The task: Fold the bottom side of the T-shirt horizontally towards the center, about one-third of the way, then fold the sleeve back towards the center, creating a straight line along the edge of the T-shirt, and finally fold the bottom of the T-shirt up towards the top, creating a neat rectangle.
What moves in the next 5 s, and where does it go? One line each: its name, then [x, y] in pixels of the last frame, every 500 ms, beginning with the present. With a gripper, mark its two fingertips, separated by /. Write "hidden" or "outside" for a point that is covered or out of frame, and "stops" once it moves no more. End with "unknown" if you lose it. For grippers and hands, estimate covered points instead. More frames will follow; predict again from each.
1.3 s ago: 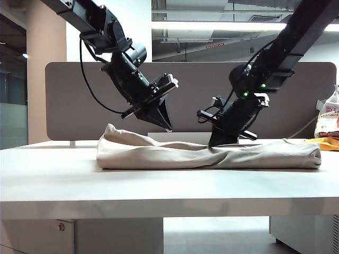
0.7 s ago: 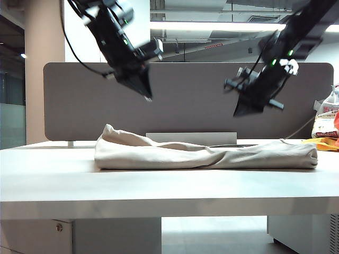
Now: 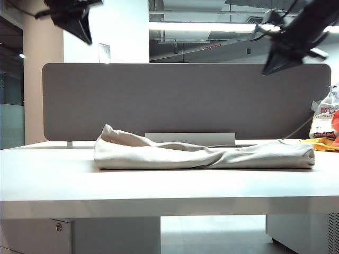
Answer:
robot's left gripper: [90, 43]/[91, 43] [80, 14]/[81, 14] outside outside outside outside outside outside stops
robot's right gripper: [262, 73]/[263, 74] [306, 81]/[308, 81] [336, 66]/[338, 67] outside outside outside outside outside outside outside outside

